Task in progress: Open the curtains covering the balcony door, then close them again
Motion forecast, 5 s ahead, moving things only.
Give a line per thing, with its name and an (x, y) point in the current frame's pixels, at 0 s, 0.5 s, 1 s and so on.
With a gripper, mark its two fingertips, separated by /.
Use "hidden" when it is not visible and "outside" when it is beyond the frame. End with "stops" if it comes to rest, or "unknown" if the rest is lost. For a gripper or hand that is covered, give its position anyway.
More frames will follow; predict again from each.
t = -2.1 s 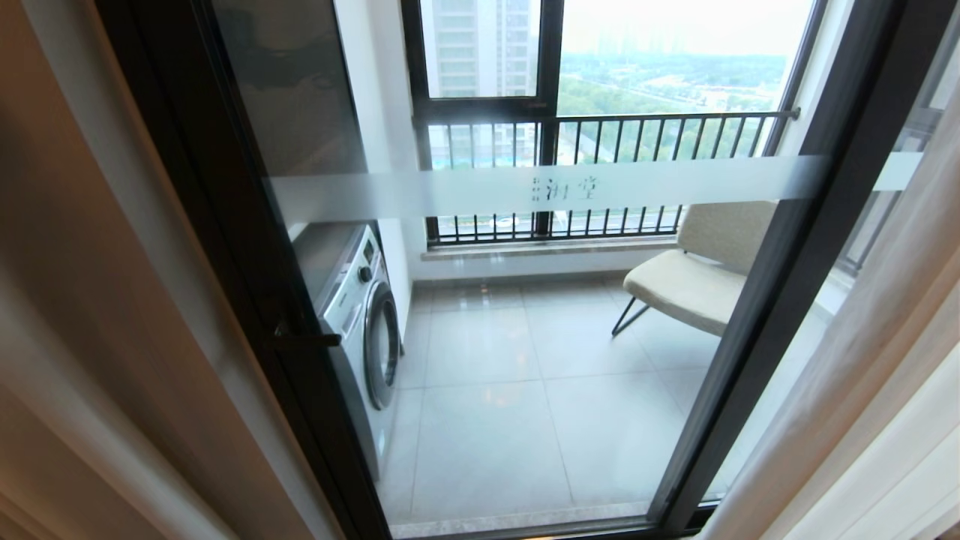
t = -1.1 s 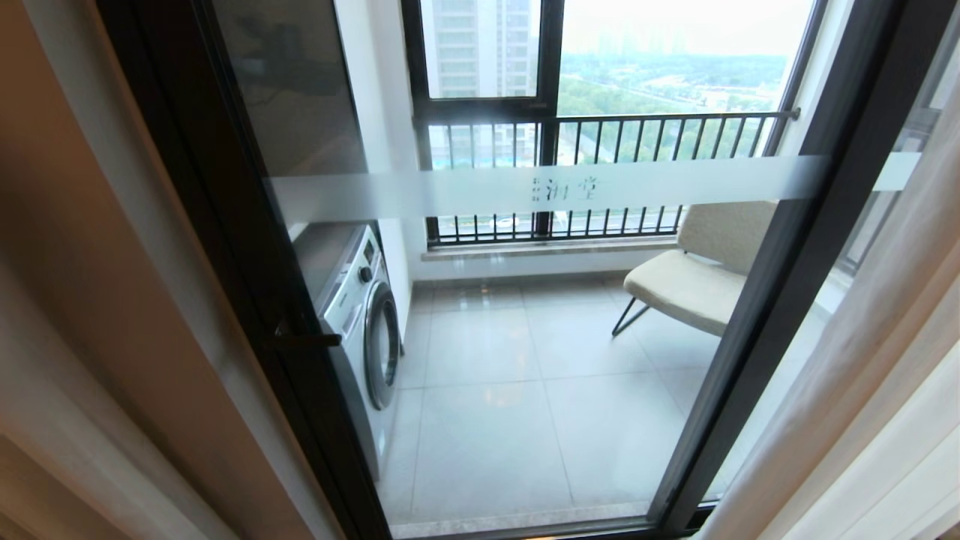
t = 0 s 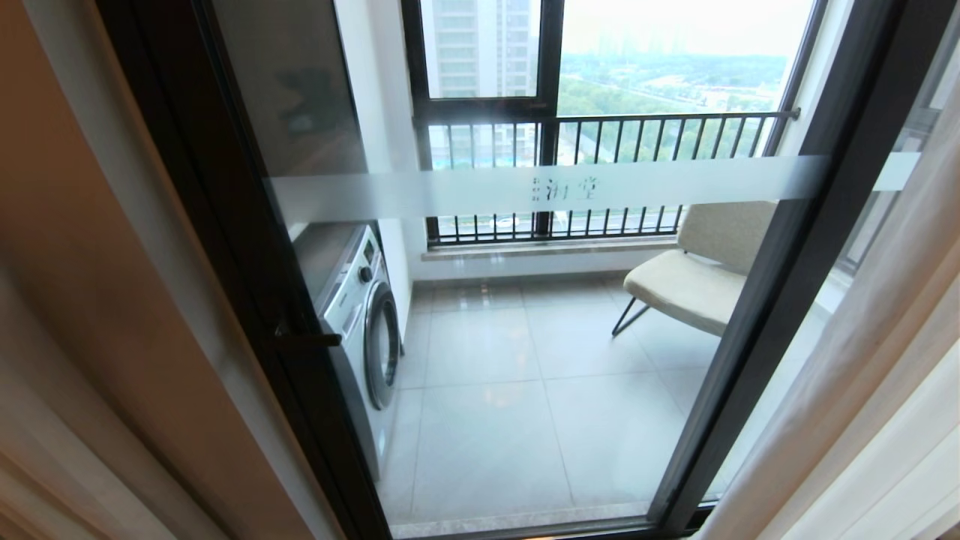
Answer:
beige curtain with sheer layer: (878, 397) (878, 397) (878, 397) (878, 397) (878, 397) (878, 397) (878, 397) (878, 397) (878, 397) (872, 380) (866, 365)

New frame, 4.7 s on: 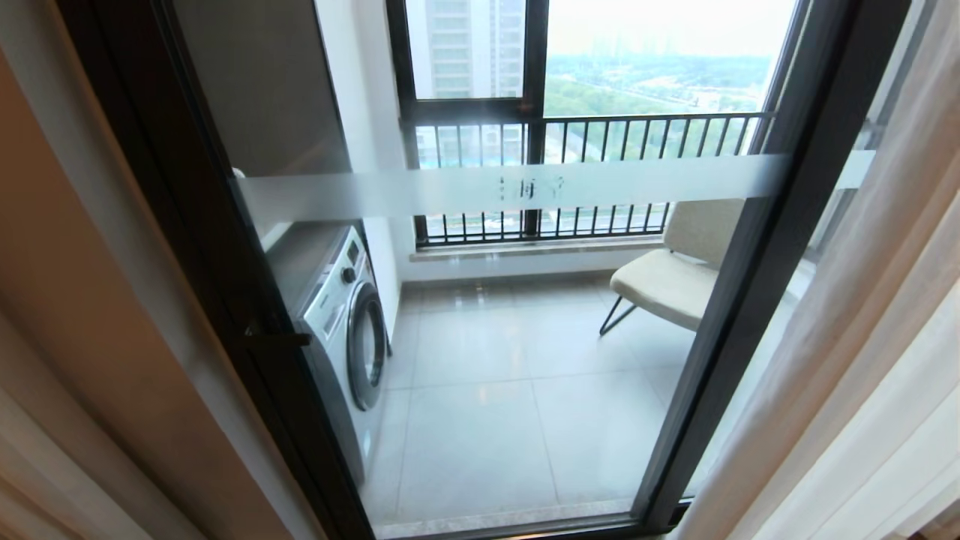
beige curtain with sheer layer: (60, 438) (68, 424) (75, 413) (73, 420) stops
beige curtain with sheer layer: (870, 372) (864, 362) (857, 349) (839, 324) (826, 306) stops
right gripper: outside outside outside outside outside outside outside outside outside (858, 191)/(907, 148) (753, 165)/(816, 127)

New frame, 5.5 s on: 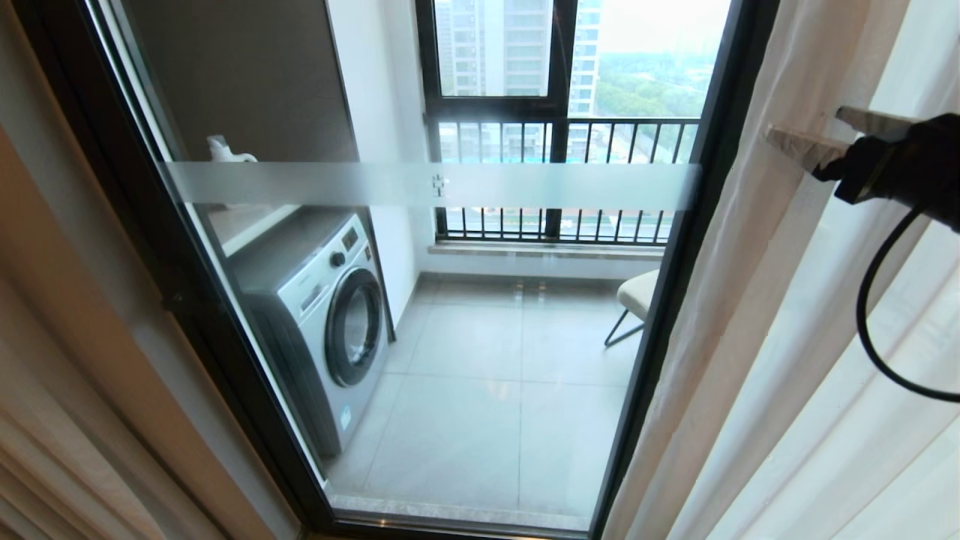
beige curtain with sheer layer: (822, 303) (817, 301) (811, 297) (815, 300) (836, 314) (857, 328) (865, 334) stops
right gripper: (765, 132)/(837, 112) (754, 117)/(822, 102) (754, 108)/(783, 104) (802, 102)/(810, 97) (877, 104)/(884, 99) (919, 112)/(927, 106) outside outside outside outside outside

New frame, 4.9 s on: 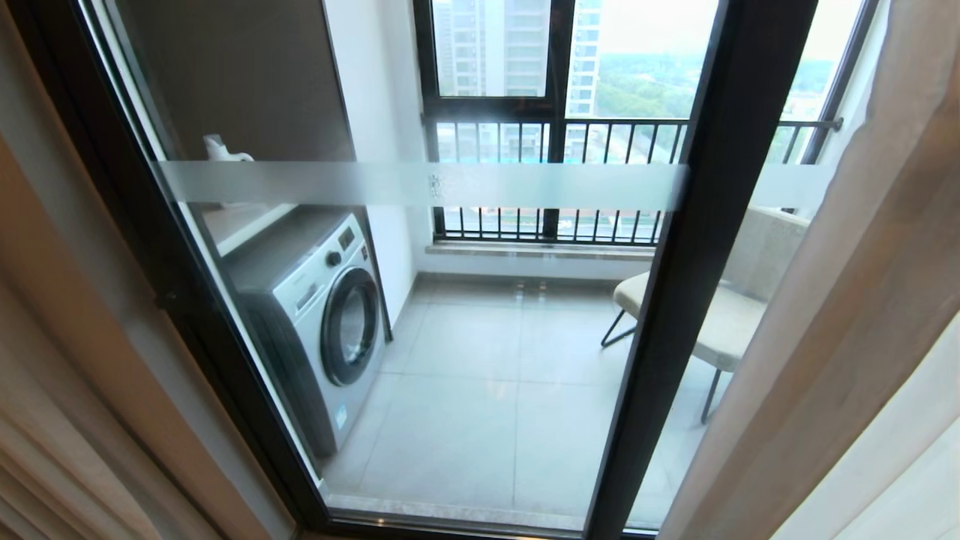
beige curtain with sheer layer: (70, 429) (64, 450) (57, 467) (50, 479) (42, 493) (32, 505) (26, 513) (20, 520) stops
beige curtain with sheer layer: (866, 337) (863, 344) (864, 351) (860, 354) (856, 346) (862, 358) stops

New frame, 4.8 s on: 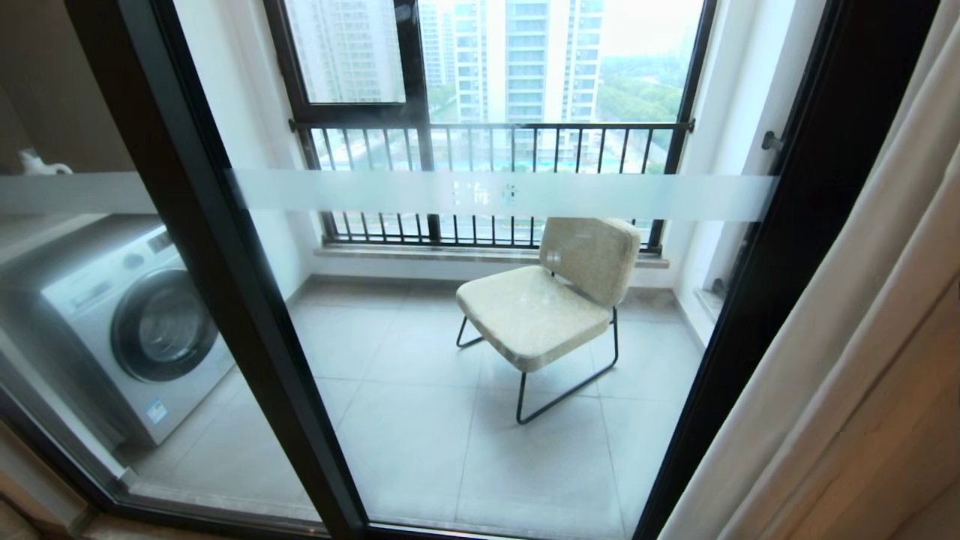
beige curtain with sheer layer: (864, 361) (864, 363) (875, 398) (892, 423) (908, 450) (916, 471) (914, 468) (910, 464) stops

